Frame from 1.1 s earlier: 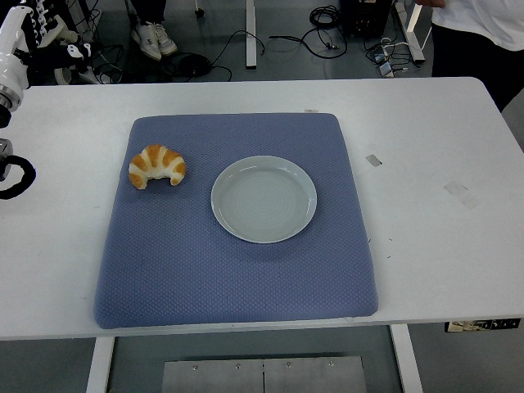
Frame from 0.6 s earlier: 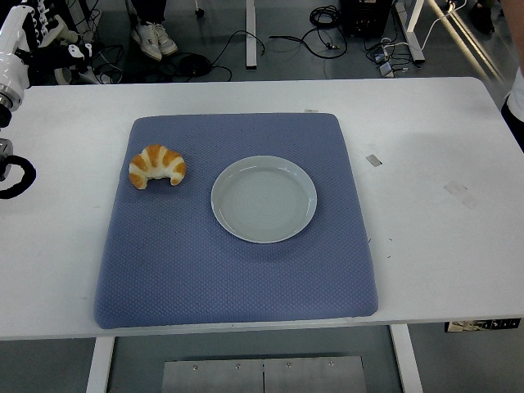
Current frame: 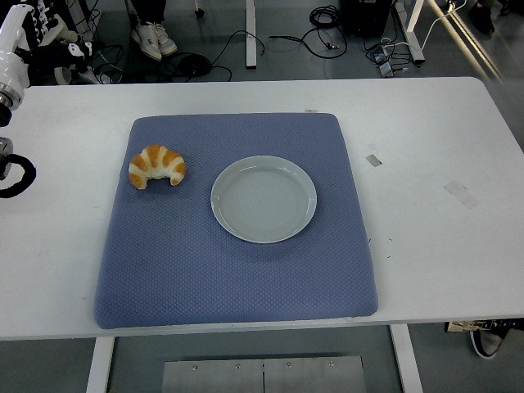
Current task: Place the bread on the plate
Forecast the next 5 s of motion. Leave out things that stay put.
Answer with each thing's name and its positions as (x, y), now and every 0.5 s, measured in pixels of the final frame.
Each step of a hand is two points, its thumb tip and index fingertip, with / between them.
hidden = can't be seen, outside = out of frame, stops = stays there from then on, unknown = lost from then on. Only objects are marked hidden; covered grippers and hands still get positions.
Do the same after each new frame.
white and black robot hand: (102, 46)/(61, 2) (102, 46)/(61, 2) (104, 45)/(63, 1) (107, 43)/(65, 0) (112, 44)/(71, 0) (128, 60)/(93, 7) (151, 109)/(132, 38) (169, 150)/(159, 84) (172, 169)/(170, 105) (168, 177)/(169, 115) (161, 182)/(166, 131)

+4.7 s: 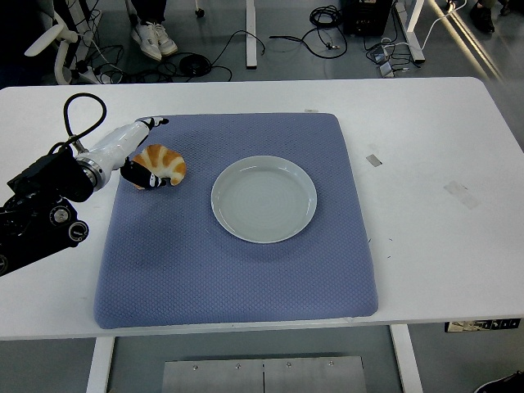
croissant: (157, 166) (157, 166) (162, 167) (164, 155) (176, 128) (212, 137) (242, 151) (256, 172) (259, 183) stops
white and black robot hand: (167, 182)/(169, 121) (156, 183)/(165, 137) (160, 178)/(170, 147) (162, 164)/(172, 136) (174, 137)/(182, 109) (210, 145)/(223, 116) (239, 158)/(256, 131) (253, 179)/(271, 153) (256, 191)/(275, 163) (256, 187)/(277, 135) (246, 143)/(256, 78)

